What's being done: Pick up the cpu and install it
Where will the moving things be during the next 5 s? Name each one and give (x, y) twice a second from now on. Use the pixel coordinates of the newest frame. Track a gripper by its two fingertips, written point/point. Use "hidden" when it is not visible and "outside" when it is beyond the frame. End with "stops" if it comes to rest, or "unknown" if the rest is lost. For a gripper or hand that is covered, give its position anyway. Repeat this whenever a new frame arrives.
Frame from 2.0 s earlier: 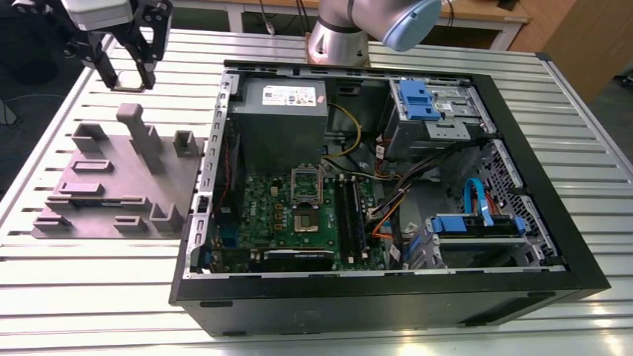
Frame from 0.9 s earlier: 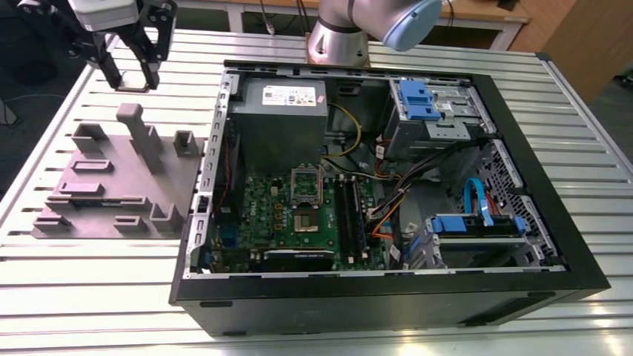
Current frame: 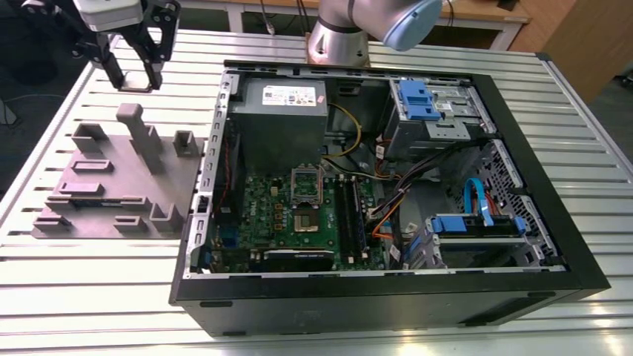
square silver CPU: (136, 82) (138, 82) (141, 82) (144, 82) (146, 82) (147, 82) (149, 82) stops
gripper: (157, 91)/(124, 91) (160, 91)/(127, 91) (163, 91)/(130, 91) (165, 91)/(132, 91) (167, 91)/(134, 91) (168, 91)/(135, 91) (169, 91)/(136, 91) stops

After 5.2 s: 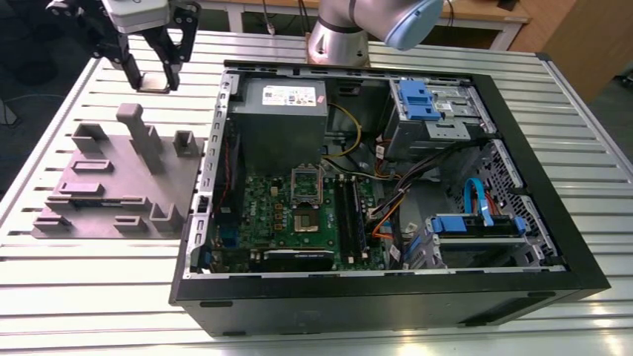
square silver CPU: (153, 83) (155, 83) (157, 83) (158, 83) (159, 83) (161, 83) (163, 83) (164, 83) stops
gripper: (174, 91)/(141, 91) (175, 91)/(143, 91) (176, 91)/(144, 91) (178, 92)/(145, 91) (180, 92)/(147, 91) (181, 92)/(148, 91) (182, 92)/(150, 91) (184, 92)/(151, 91) stops

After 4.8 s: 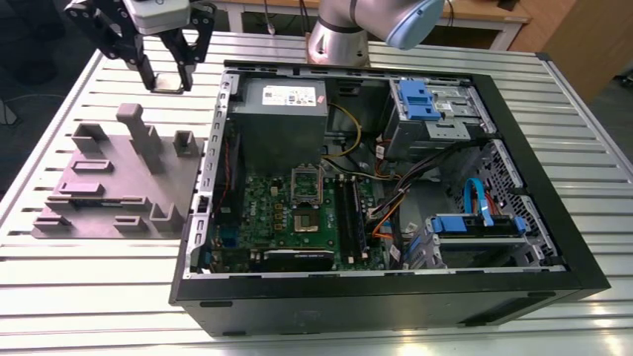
square silver CPU: (167, 83) (168, 83) (170, 83) (171, 84) (172, 84) (174, 84) (175, 84) (176, 84) (178, 84) stops
gripper: (187, 92)/(155, 91) (189, 92)/(157, 91) (190, 92)/(158, 91) (191, 92)/(159, 91) (192, 92)/(160, 91) (193, 92)/(161, 91) (194, 92)/(162, 92) (195, 92)/(163, 92) (196, 92)/(164, 92) stops

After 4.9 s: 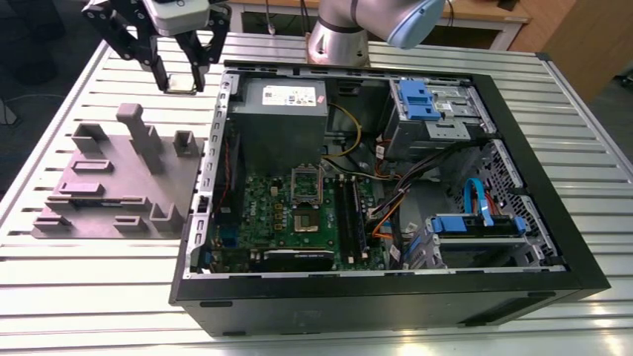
square silver CPU: (181, 84) (184, 85) (186, 85) (189, 86) (193, 86) (201, 88) (211, 89) (219, 90) (227, 91) (234, 92) (237, 92)
gripper: (200, 92)/(168, 92) (202, 92)/(170, 92) (204, 93)/(172, 92) (208, 94)/(176, 94) (211, 94)/(180, 95) (219, 95)/(188, 96) (229, 96)/(198, 97) (240, 98)/(209, 98) (249, 99)/(218, 99) (253, 99)/(222, 100) (255, 99)/(225, 100)

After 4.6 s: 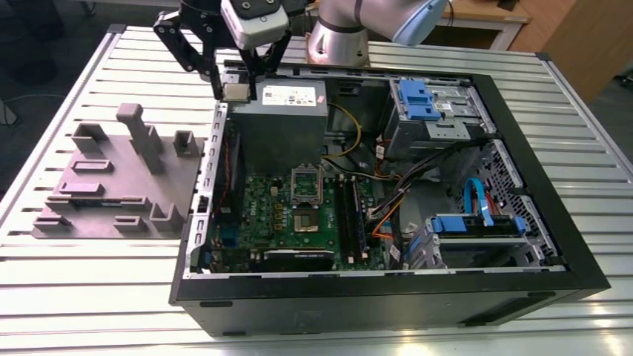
square silver CPU: (235, 92) (238, 92) (240, 92) (242, 92) (244, 93) (247, 93) (250, 93) (252, 93) (254, 93) stops
gripper: (253, 99)/(223, 100) (256, 99)/(225, 100) (258, 100)/(227, 100) (259, 100)/(229, 100) (262, 100)/(232, 100) (264, 100)/(234, 100) (267, 100)/(237, 100) (270, 100)/(240, 100) (273, 100)/(242, 100) stops

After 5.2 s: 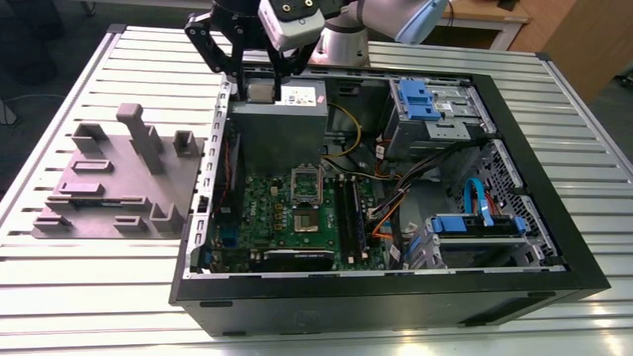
square silver CPU: (260, 93) (262, 93) (264, 93) (265, 94) (268, 94) (274, 94) (276, 95) stops
gripper: (278, 100)/(248, 100) (279, 100)/(249, 100) (280, 100)/(250, 100) (282, 100)/(251, 100) (285, 100)/(255, 100) (291, 100)/(261, 100) (293, 101)/(263, 101) (293, 104)/(263, 105) stops

